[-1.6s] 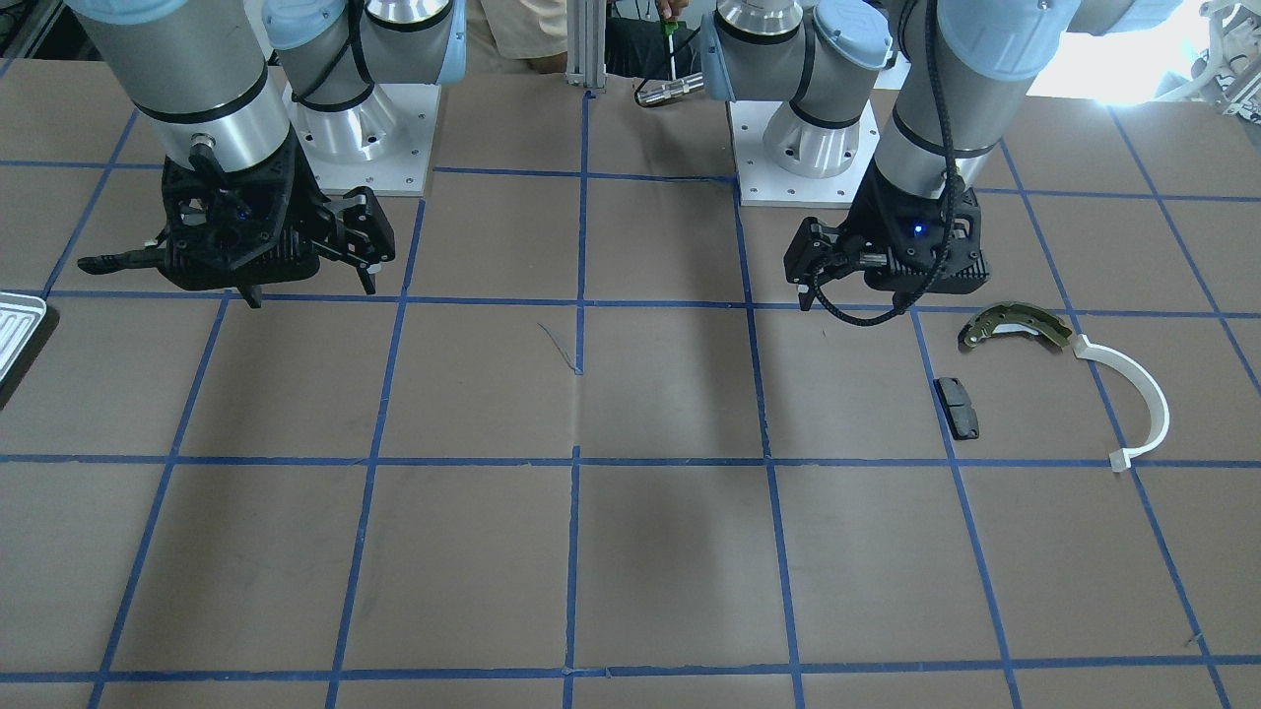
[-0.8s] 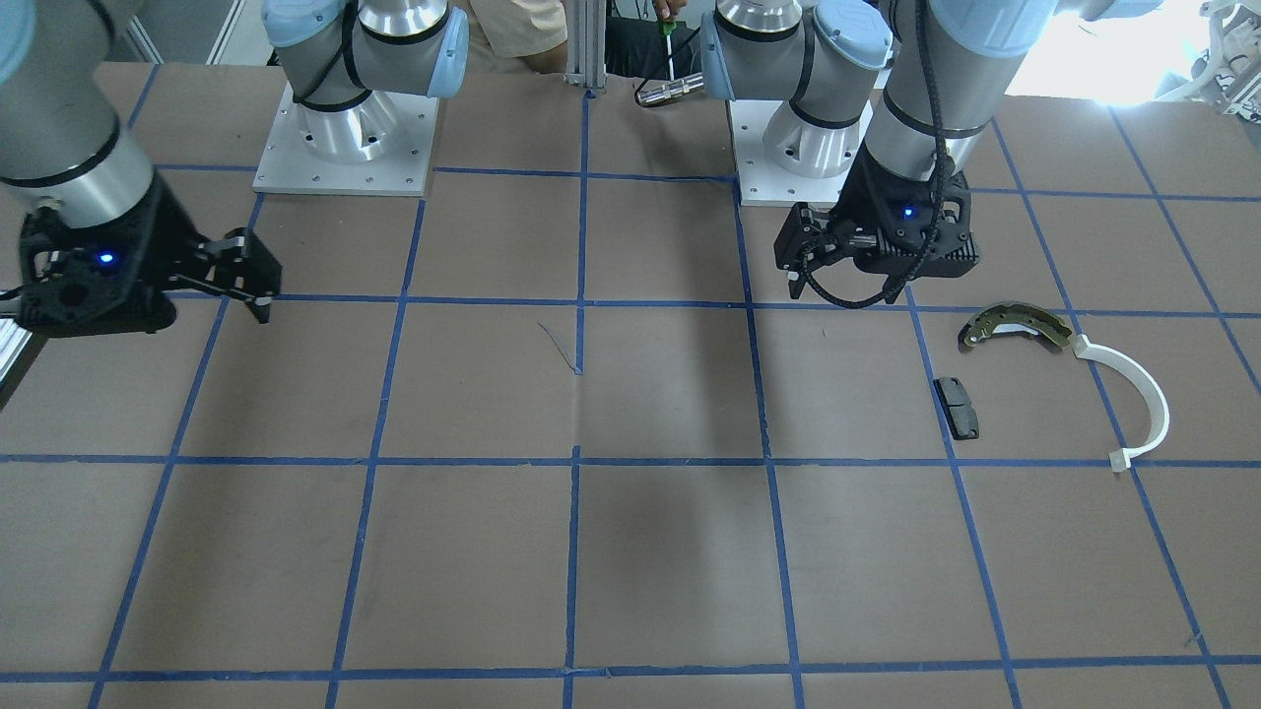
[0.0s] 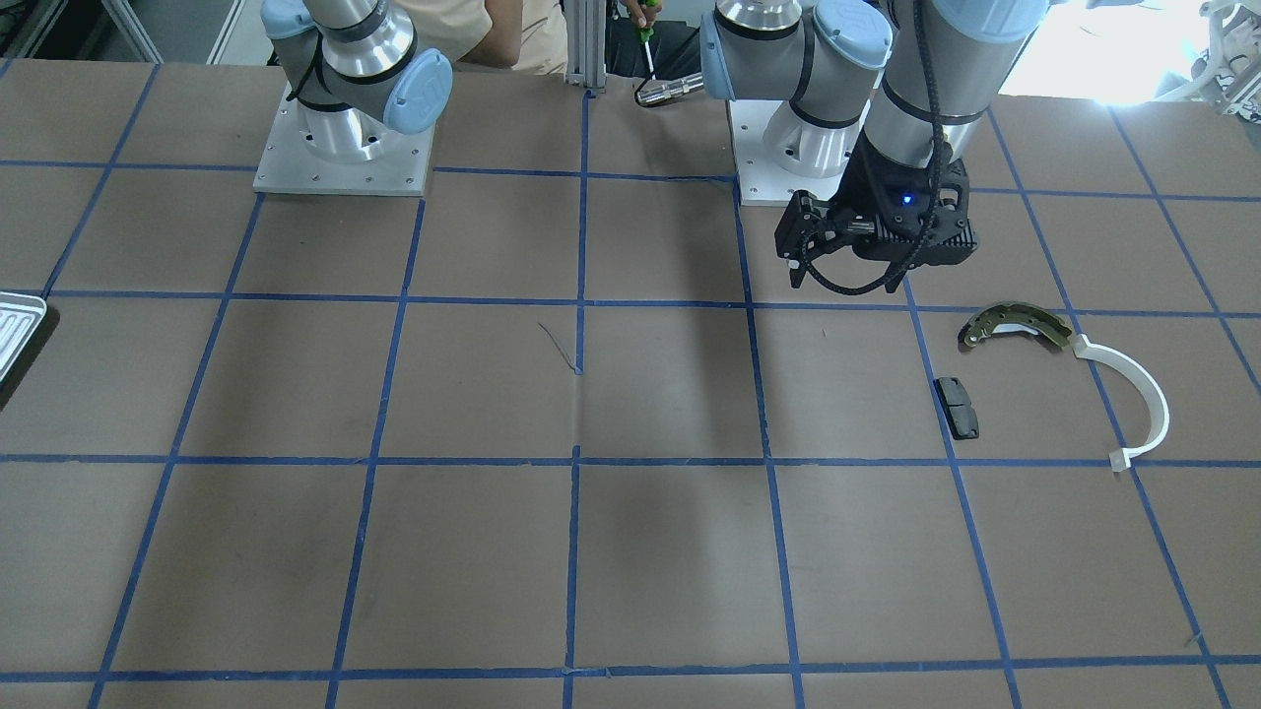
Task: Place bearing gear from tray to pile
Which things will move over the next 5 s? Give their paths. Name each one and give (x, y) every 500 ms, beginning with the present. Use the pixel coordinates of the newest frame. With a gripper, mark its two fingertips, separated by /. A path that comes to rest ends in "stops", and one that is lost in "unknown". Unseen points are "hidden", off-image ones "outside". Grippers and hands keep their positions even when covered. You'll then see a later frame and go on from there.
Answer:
robot's left gripper: (883, 289)/(798, 284) (881, 291)/(797, 287) (883, 294)/(799, 290) (876, 297)/(795, 294) (877, 307)/(797, 306) (878, 307)/(798, 305) (878, 309)/(798, 307) (880, 310)/(799, 309) (880, 311)/(799, 310) (879, 310)/(799, 308) (877, 291)/(797, 288)

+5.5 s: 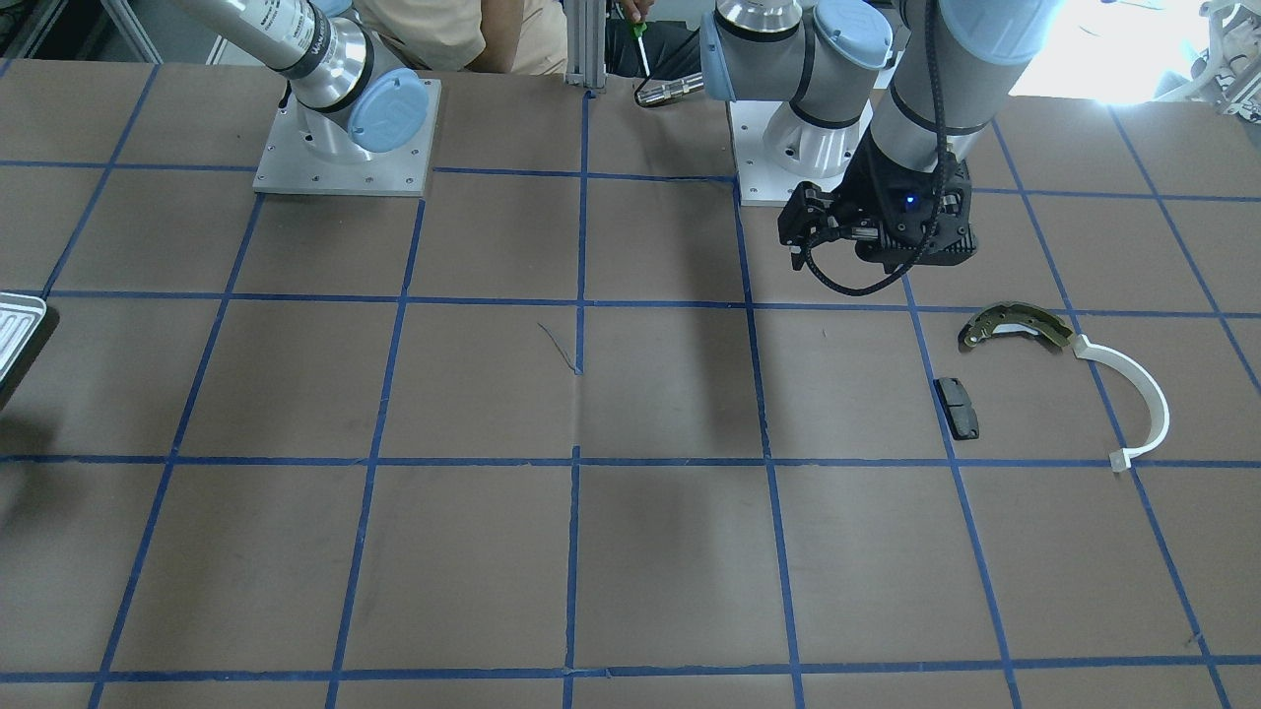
robot's left gripper: (882, 266)/(799, 263) (884, 262)/(802, 259) (885, 260)/(802, 257) (886, 271)/(804, 268) (888, 274)/(806, 272) (880, 278)/(799, 279) (799, 294)/(721, 292) (699, 334)/(629, 322) (664, 351)/(599, 335) (650, 362)/(587, 346) (644, 365)/(587, 350)
robot's right gripper: outside (97, 412)/(76, 419) (351, 387)/(331, 390) (533, 341)/(515, 341) (603, 346)/(585, 342) (586, 367)/(524, 361) (414, 378)/(334, 392) (194, 369)/(109, 407) (39, 333)/outside outside outside

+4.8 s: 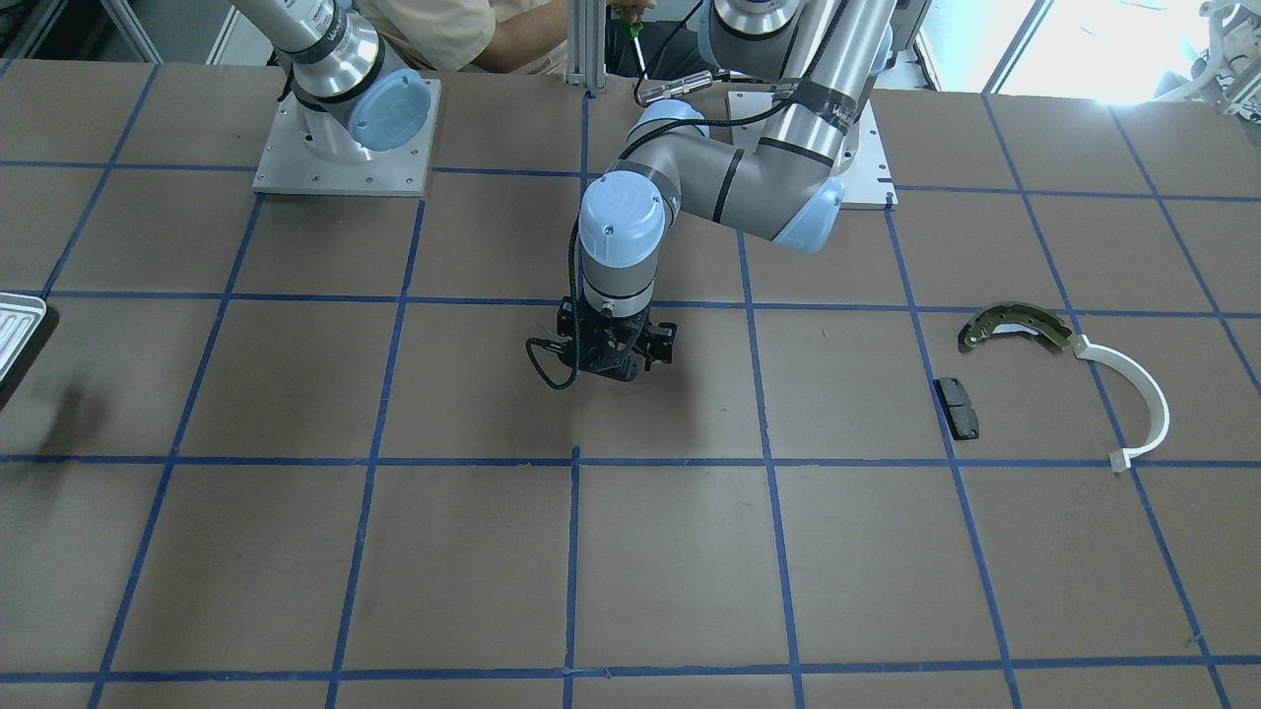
robot's left gripper: (645, 365)/(587, 349) (639, 365)/(589, 351) (616, 363)/(600, 358) (639, 376)/(622, 371) (830, 406)/(811, 403) (991, 394)/(973, 393) (1028, 389)/(1012, 387) (1028, 400)/(1013, 399) (1039, 400)/(1006, 398) (1056, 408)/(988, 400) (1018, 411)/(945, 405)
robot's right gripper: outside outside (1, 364)/outside (2, 370)/outside (2, 375)/outside outside outside (135, 397)/(118, 411) (395, 395)/(378, 405) (553, 366)/(535, 371) (618, 368)/(599, 372)

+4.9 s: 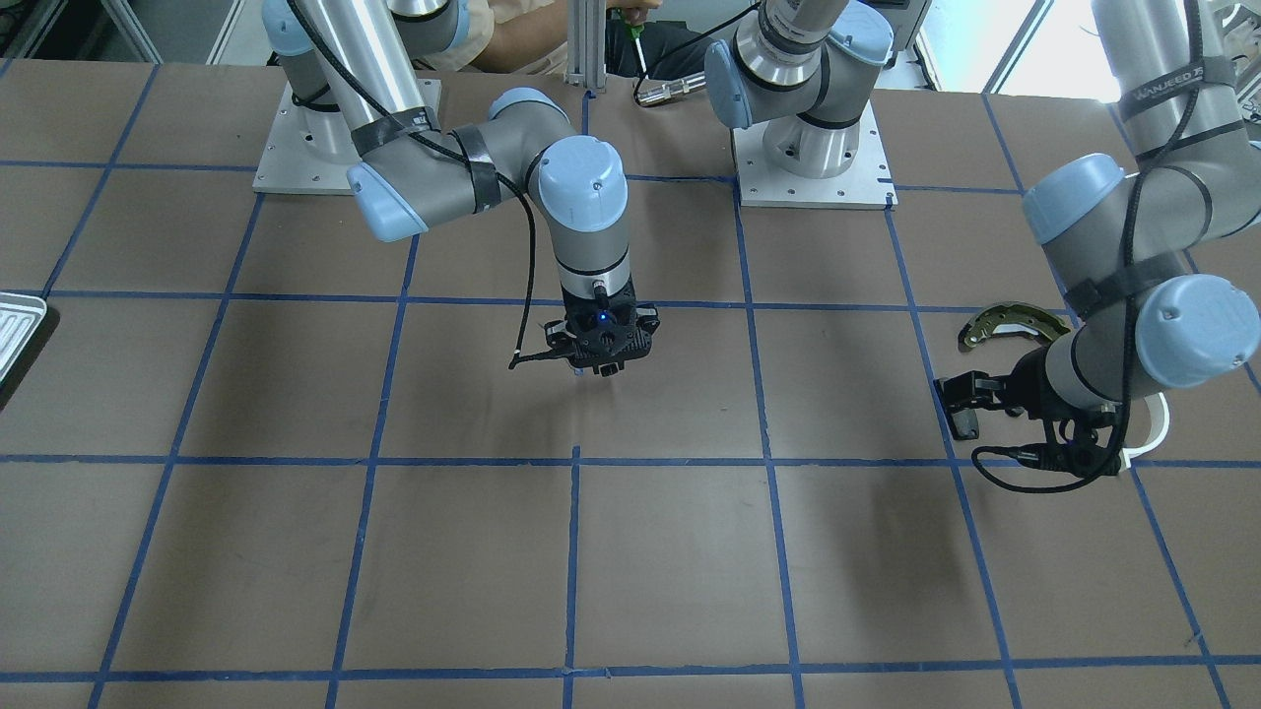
robot's left gripper: (1022, 411)/(950, 405) (970, 409)/(897, 401) (833, 401)/(759, 391) (711, 386)/(641, 381) (659, 370)/(595, 364) (647, 364)/(587, 358) (627, 363)/(603, 361) (648, 382)/(630, 381) (816, 428)/(797, 427) (987, 424)/(969, 423) (1032, 420)/(1014, 418)
robot's right gripper: (618, 366)/(599, 369) (559, 383)/(485, 399) (448, 325)/(354, 347) (390, 239)/(282, 256) (316, 253)/(211, 257) (314, 251)/(211, 250) (321, 266)/(217, 262) (321, 267)/(216, 264) (326, 270)/(223, 267) (331, 270)/(229, 268) (346, 269)/(244, 269)

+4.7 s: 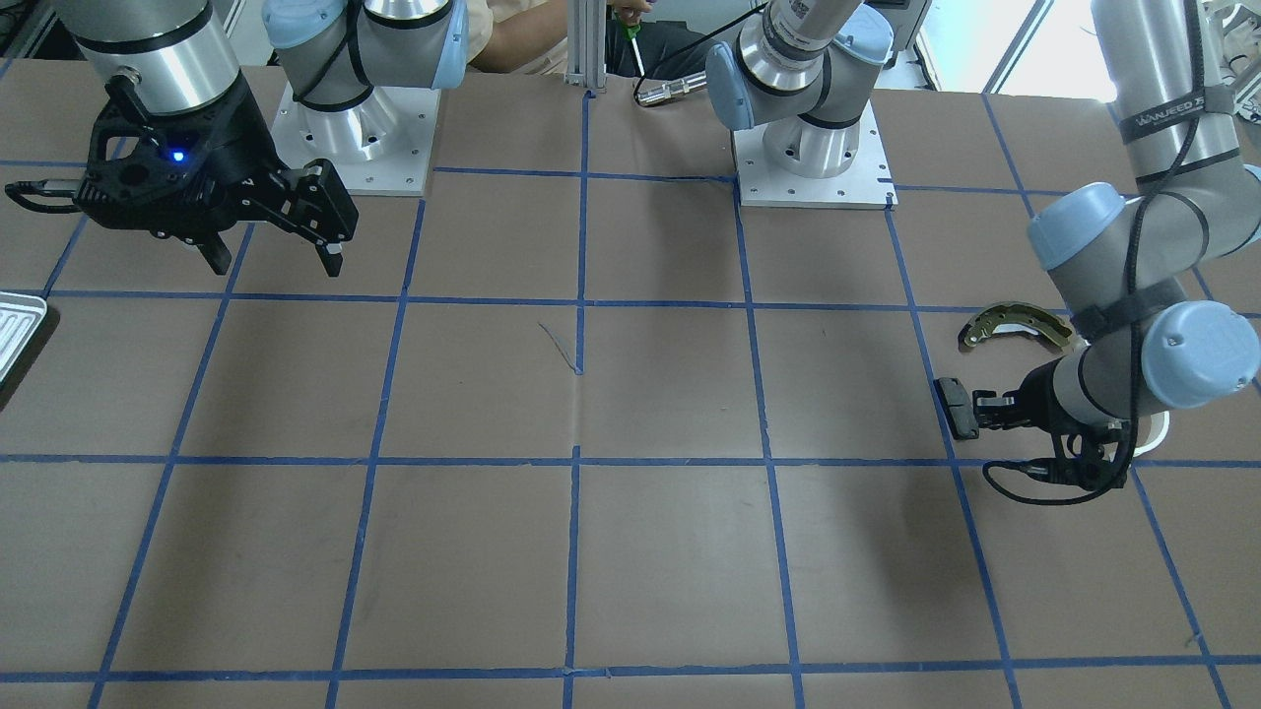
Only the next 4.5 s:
robot's left gripper: (1007, 421)/(988, 420) (1043, 417)/(1026, 415) (1051, 416)/(1034, 414) (1039, 410)/(1022, 408) (1040, 406)/(1024, 403) (1045, 405)/(1017, 400) (1083, 405)/(1019, 394) (1065, 396)/(991, 388) (959, 341)/(874, 330) (886, 274)/(798, 262)

